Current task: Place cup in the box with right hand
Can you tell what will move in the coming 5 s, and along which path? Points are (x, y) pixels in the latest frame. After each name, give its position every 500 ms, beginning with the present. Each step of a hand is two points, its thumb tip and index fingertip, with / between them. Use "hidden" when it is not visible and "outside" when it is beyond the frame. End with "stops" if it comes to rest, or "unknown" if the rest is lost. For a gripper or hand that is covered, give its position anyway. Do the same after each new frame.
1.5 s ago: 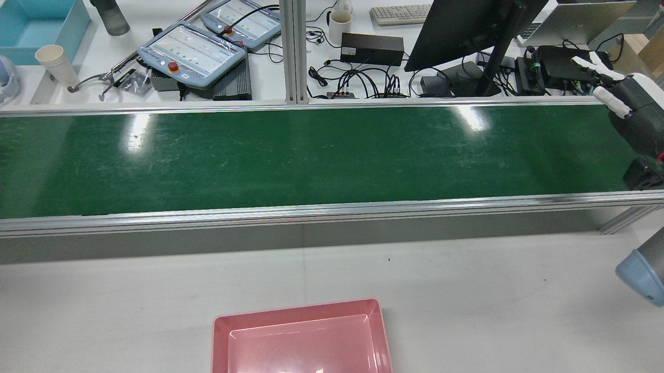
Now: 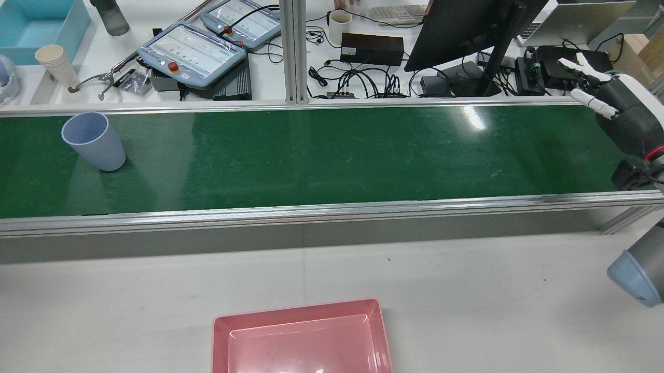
light blue plastic cup: (94, 141) (137, 139) (185, 138) (222, 136) (250, 135) (292, 134) (341, 132) (387, 131) (440, 131) (470, 129) (508, 129)
five-fingered robot hand: (573, 93)/(560, 61) (569, 95)/(557, 63) (546, 110)/(535, 75) (525, 126)/(516, 87) (519, 134)/(514, 89) (517, 138)/(514, 90) (517, 138)/(514, 90) (515, 138)/(512, 91) (515, 140)/(511, 92) stops

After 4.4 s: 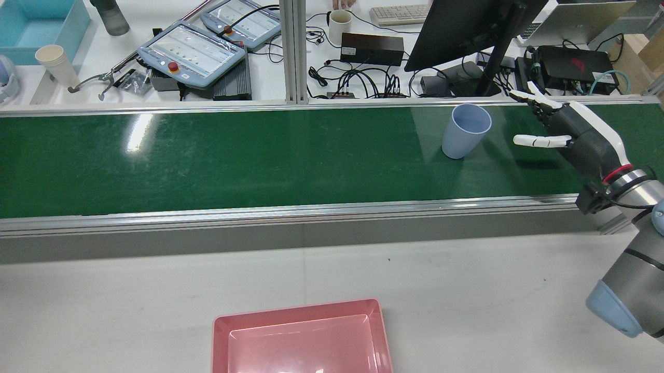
light blue plastic cup: (466, 130) (504, 129) (529, 121) (537, 103) (493, 143) (412, 226) (330, 308) (315, 328) (311, 335) (307, 340) (314, 351)
five-fingered robot hand: (515, 140)/(511, 92) (511, 141)/(508, 95) (511, 134)/(506, 93) (517, 117)/(507, 84) (474, 162)/(457, 122) (395, 252)/(371, 195) (316, 342)/(284, 268) (301, 363)/(268, 285) (302, 369)/(266, 290) (317, 372)/(266, 288) (320, 372)/(266, 287)

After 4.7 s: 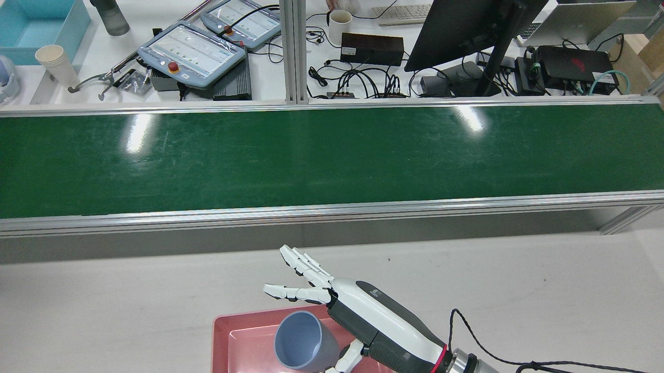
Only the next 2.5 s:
light blue plastic cup: (306, 342) (319, 356) (336, 369) (344, 371) (350, 371) (356, 372)
five-fingered robot hand: (323, 372)/(266, 288) (319, 372)/(266, 287) (318, 372)/(267, 283) (430, 268)/(398, 197) (548, 157)/(536, 107) (641, 69)/(644, 35)

